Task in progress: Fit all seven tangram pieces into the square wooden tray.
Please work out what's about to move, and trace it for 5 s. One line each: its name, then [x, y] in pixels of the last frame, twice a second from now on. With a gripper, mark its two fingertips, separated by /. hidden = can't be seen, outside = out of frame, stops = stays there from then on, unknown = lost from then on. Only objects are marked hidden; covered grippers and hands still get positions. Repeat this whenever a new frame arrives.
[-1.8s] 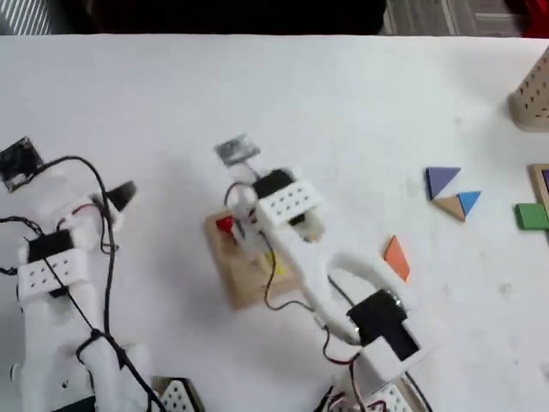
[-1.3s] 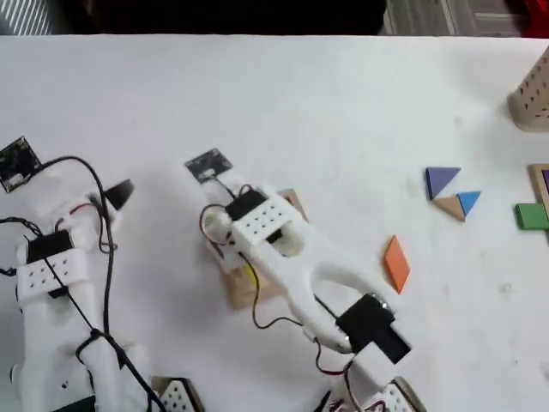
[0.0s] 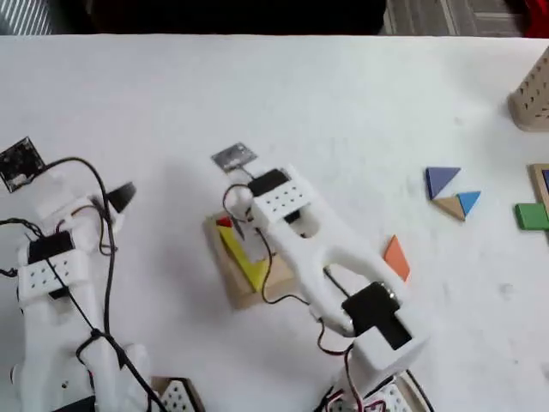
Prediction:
square wooden tray: [266, 247] [266, 247] [266, 247] [266, 247] [266, 247] [266, 247] [266, 247] [266, 241] [262, 231] stops
large red triangle: [258, 221] [258, 221] [258, 221] [258, 221] [258, 221] [258, 221] [259, 220] [262, 215] [268, 204] stops
large yellow triangle: [244, 252] [244, 251] [243, 254] [243, 254] [243, 254] [243, 254] [243, 253] [241, 245] [238, 227] stops
left gripper: [75, 215]/[134, 186] [76, 215]/[136, 186] [78, 214]/[137, 186] [80, 213]/[140, 186] [81, 212]/[142, 186] [82, 212]/[143, 186] [81, 212]/[141, 185] [74, 211]/[132, 181] [76, 214]/[135, 185] [119, 221]/[178, 210] [160, 220]/[209, 221]
right gripper: [253, 261]/[270, 249] [269, 270]/[282, 260] [250, 293]/[261, 282] [265, 287]/[275, 278] [279, 282]/[288, 274] [281, 296]/[289, 288] [266, 330]/[273, 322] [256, 327]/[262, 318] [238, 301]/[245, 293] [316, 279]/[338, 272] [349, 265]/[380, 261]

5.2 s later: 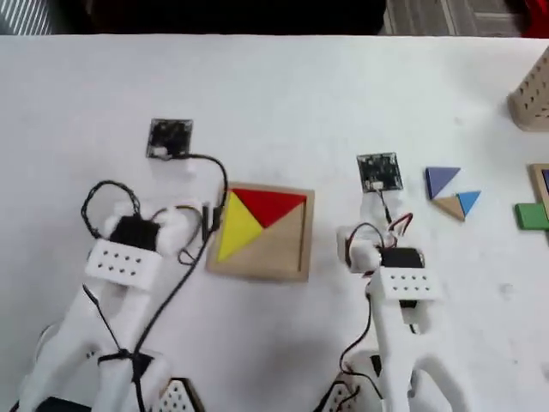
orange parallelogram: hidden hidden hidden hidden hidden [395, 269] [384, 288] hidden hidden hidden hidden
left gripper: [177, 217]/[218, 221] [197, 229]/[225, 236] [173, 223]/[206, 226] [149, 217]/[188, 215] [145, 216]/[186, 213] [149, 216]/[190, 215] stops
right gripper: [350, 262]/[383, 259] [358, 255]/[395, 256] [366, 260]/[402, 262] [375, 265]/[410, 267] [374, 264]/[409, 266] [368, 264]/[404, 261] [365, 266]/[402, 260] [369, 277]/[400, 267] [375, 290]/[398, 276] [375, 296]/[392, 279] [350, 273]/[369, 259]

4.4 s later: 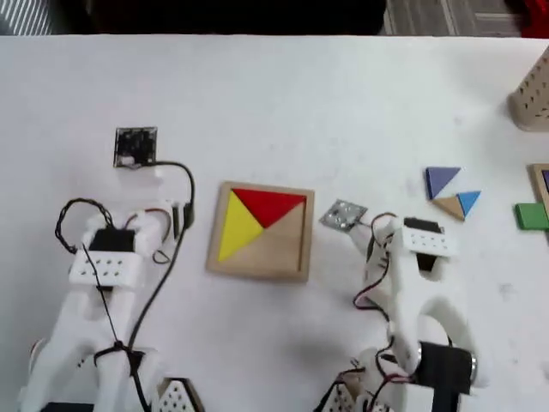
square wooden tray: [262, 231] [262, 231] [262, 231] [262, 231] [262, 231] [262, 231] [277, 234] stops
large red triangle: [268, 204] [268, 204] [268, 204] [268, 204] [268, 204] [268, 204] [280, 207] stops
large yellow triangle: [238, 227] [238, 227] [238, 227] [238, 227] [238, 227] [238, 227] [251, 229] stops
orange parallelogram: hidden hidden hidden [314, 237] [284, 222] [279, 224] [298, 233] [298, 233] hidden hidden hidden
right gripper: [380, 300]/[396, 283] [355, 278]/[374, 263] [330, 255]/[351, 243] [302, 237]/[325, 229] [273, 226]/[295, 223] [269, 226]/[291, 224] [270, 231]/[298, 228] [281, 239]/[302, 235] [282, 263]/[296, 255] [288, 257]/[301, 251] [294, 256]/[306, 249]

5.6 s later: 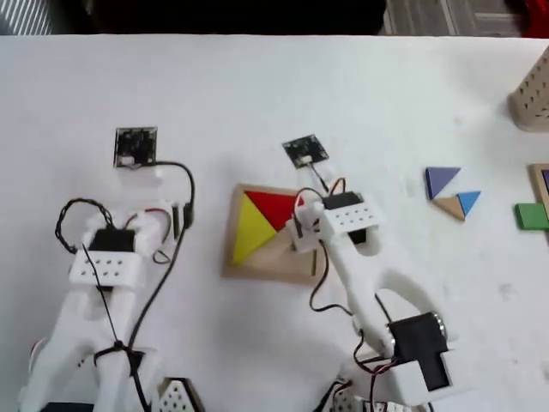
left gripper: [150, 215]/[192, 215] [150, 215]/[192, 215] [180, 226]/[219, 231] [183, 228]/[214, 235] [173, 226]/[200, 231] [171, 225]/[208, 227] [171, 225]/[214, 226] [171, 225]/[212, 226] stops
right gripper: [301, 248]/[314, 242] [308, 244]/[323, 238] [367, 246]/[392, 246] [399, 256]/[429, 261] [410, 249]/[442, 256] [434, 225]/[464, 232] [441, 208]/[471, 209] [437, 205]/[466, 201] [437, 210]/[460, 206] [398, 217]/[417, 214] [331, 226]/[350, 220]

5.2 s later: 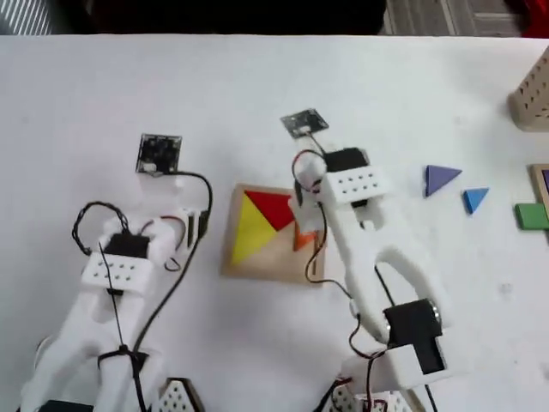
small tan triangle: hidden hidden hidden hidden [308, 238] [298, 240] [288, 242] [281, 243] stops
right gripper: [305, 230]/[323, 223] [299, 236]/[318, 228] [296, 242]/[316, 233] [302, 242]/[323, 234] [308, 241]/[328, 234] [304, 253]/[321, 245] [300, 264]/[314, 256] [298, 271]/[310, 263] [298, 273]/[310, 265] [300, 263]/[312, 256] [298, 246]/[311, 240]

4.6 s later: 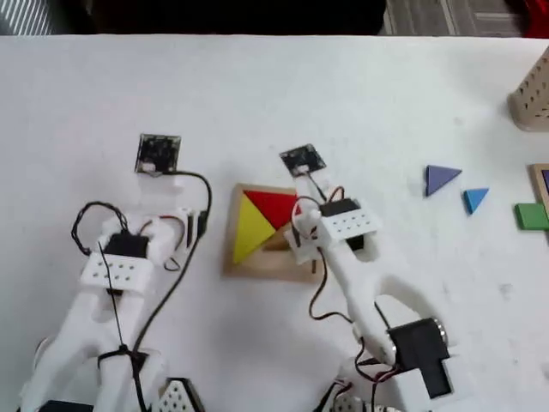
small tan triangle: [280, 241] [284, 239] [284, 239] [286, 236] [289, 233] hidden hidden hidden [289, 233] stops
left gripper: [166, 223]/[207, 223] [166, 223]/[207, 223] [166, 223]/[207, 223] [166, 223]/[207, 223] [166, 223]/[207, 223] [166, 223]/[207, 223] [183, 220]/[230, 221] [212, 214]/[268, 218] [241, 209]/[306, 215] [270, 204]/[334, 215] [267, 197]/[314, 206]
right gripper: [300, 260]/[312, 254] [298, 242]/[311, 237] [298, 243]/[311, 238] [298, 244]/[311, 239] [298, 246]/[311, 241] [289, 262]/[302, 255] [310, 270]/[325, 264] [353, 270]/[370, 269] [395, 270]/[415, 273] [416, 271]/[438, 277] [422, 272]/[443, 279]

